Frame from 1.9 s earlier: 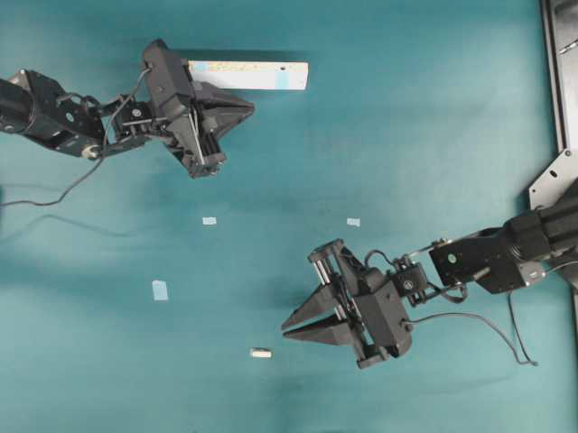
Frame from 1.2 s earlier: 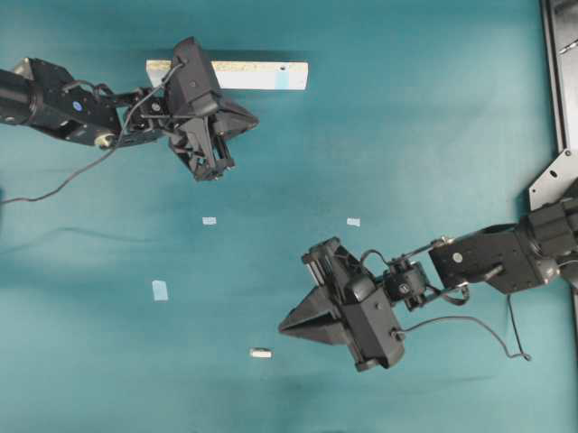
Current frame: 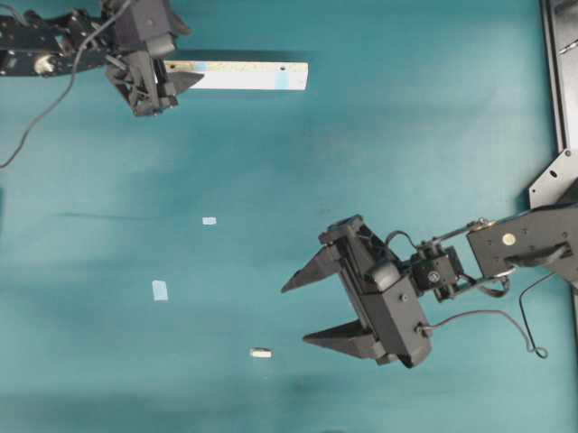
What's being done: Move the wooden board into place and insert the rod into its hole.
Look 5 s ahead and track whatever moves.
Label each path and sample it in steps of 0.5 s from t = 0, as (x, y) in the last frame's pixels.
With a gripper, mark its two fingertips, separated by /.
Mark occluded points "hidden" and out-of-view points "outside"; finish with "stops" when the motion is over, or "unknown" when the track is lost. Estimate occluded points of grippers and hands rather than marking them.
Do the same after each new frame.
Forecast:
white wooden board: (228, 76) (228, 76) (228, 75) (235, 78) (252, 89) (269, 100) (309, 134) (353, 174) (388, 210) (390, 216) (390, 218)
robot's left gripper: (191, 31)/(208, 88) (209, 42)/(224, 96) (216, 55)/(229, 105) (222, 75)/(226, 91) (221, 72)/(226, 89) (250, 100)/(254, 118) (301, 165)/(304, 183) (355, 192)/(358, 210) (379, 211)/(381, 229) (381, 215)/(383, 233) (389, 214)/(391, 232)
robot's right gripper: (317, 348)/(291, 285) (319, 345)/(294, 281) (320, 343)/(295, 280) (319, 343)/(294, 278) (322, 339)/(297, 272) (330, 327)/(307, 257) (343, 322)/(319, 249) (351, 320)/(327, 244) (359, 318)/(334, 242) stops

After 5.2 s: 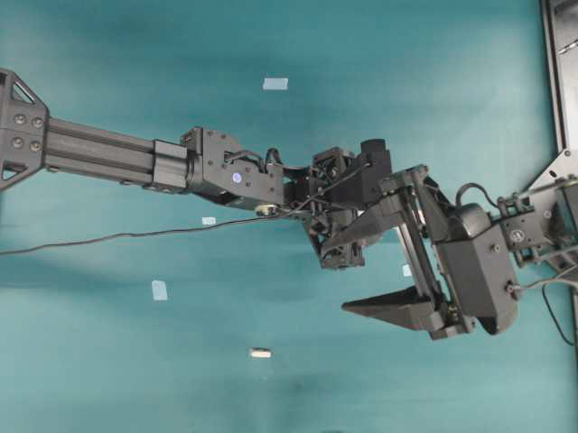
robot's left gripper: (387, 206)/(391, 245) (365, 202)/(370, 249) (327, 207)/(330, 252) (329, 201)/(332, 247) stops
robot's right gripper: (360, 316)/(335, 241) (360, 317)/(336, 242) (361, 316)/(337, 242) (365, 315)/(342, 245) (306, 344)/(297, 278) (269, 368)/(269, 307) (260, 382)/(264, 322) (251, 377)/(256, 330) (247, 375)/(252, 334) (248, 374)/(252, 335) (249, 366)/(252, 342)

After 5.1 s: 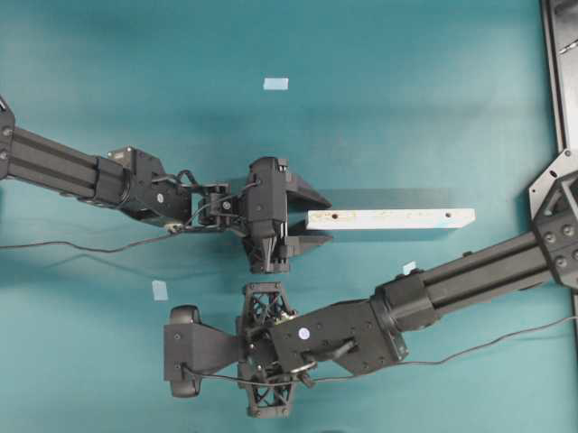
small wooden rod: hidden hidden hidden hidden hidden (267, 282) (316, 230) (365, 177) (360, 184) (351, 189) (335, 196)
robot's left gripper: (330, 201)/(332, 243) (331, 201)/(332, 243) (330, 201)/(332, 243) (330, 201)/(332, 243) (330, 201)/(331, 243) (329, 202)/(330, 244) (327, 205)/(328, 243) (327, 209)/(328, 240) (326, 214)/(326, 232) stops
robot's right gripper: (250, 366)/(252, 342) (253, 364)/(255, 342) (253, 356)/(254, 349) (237, 344)/(237, 337) (246, 298)/(246, 290) (276, 288)/(274, 280) (349, 210)/(348, 202) (378, 177)/(378, 170) (372, 184)/(372, 177) (364, 189)/(363, 182) (345, 194)/(345, 187)

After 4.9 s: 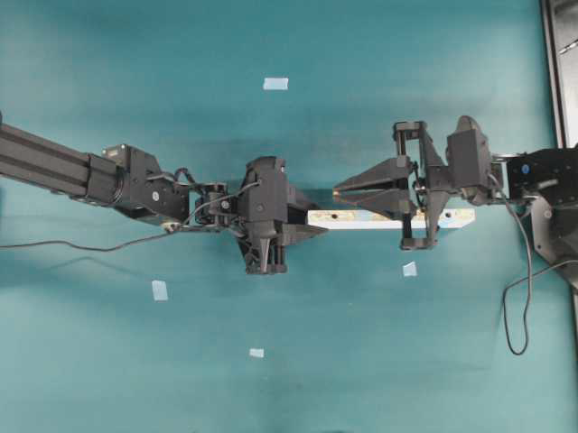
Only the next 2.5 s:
small wooden rod: (336, 194) (332, 205) (330, 211) stops
robot's right gripper: (347, 193)/(347, 186) (343, 205)/(342, 198) (339, 214)/(338, 208) stops

